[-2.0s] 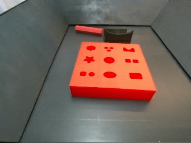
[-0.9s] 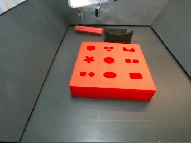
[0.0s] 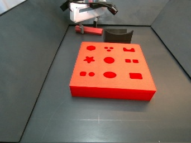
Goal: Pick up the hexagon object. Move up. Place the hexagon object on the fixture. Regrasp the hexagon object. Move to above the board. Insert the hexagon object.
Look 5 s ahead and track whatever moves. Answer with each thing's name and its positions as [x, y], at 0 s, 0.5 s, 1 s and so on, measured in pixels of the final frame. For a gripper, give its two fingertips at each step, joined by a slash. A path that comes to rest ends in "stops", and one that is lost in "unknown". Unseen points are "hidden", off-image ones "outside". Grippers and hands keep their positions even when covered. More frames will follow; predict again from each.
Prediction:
red hexagonal peg: [89, 30] [89, 30] [89, 30] [90, 31] [91, 26] [91, 18] [91, 8] [94, 0] [105, 0] [112, 0] [121, 0]
gripper: [95, 28]/[84, 33] [94, 30]/[83, 34] [91, 30]/[86, 32] [92, 31]/[87, 33] [92, 27]/[87, 29] [92, 19]/[87, 21] [92, 9]/[87, 11] outside outside outside outside

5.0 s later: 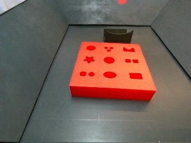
red hexagonal peg: [121, 0] [123, 1] [122, 1] [120, 3] [120, 7] [120, 22] [120, 30] stops
gripper: outside [128, 4]/[118, 4] [126, 4]/[117, 5] [126, 4]/[117, 4] [125, 13]/[116, 13] [123, 28]/[115, 27] [123, 34]/[115, 34] [129, 30]/[111, 29] [132, 16]/[113, 16] [138, 5]/[116, 3] outside

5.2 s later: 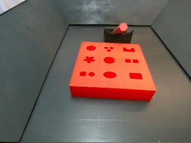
red hexagonal peg: [119, 30] [119, 30] [119, 30] [119, 30] [119, 30] [119, 30] [119, 30] [119, 30] [118, 28] [117, 17] [114, 3]
gripper: outside outside outside outside outside outside [134, 7]/[113, 6] [131, 22]/[112, 22] [125, 31]/[116, 31] [123, 17]/[114, 16] outside

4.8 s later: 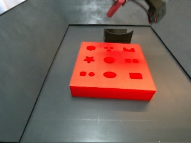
red hexagonal peg: [116, 6] [109, 0] hidden hidden [101, 1] [96, 3] [92, 5] [92, 12] [95, 20] [94, 22] [92, 24]
gripper: [122, 6]/[113, 5] outside outside outside outside outside outside [101, 4]/[88, 2] [103, 12]/[92, 10] [101, 14]/[90, 13] [98, 17]/[88, 15]

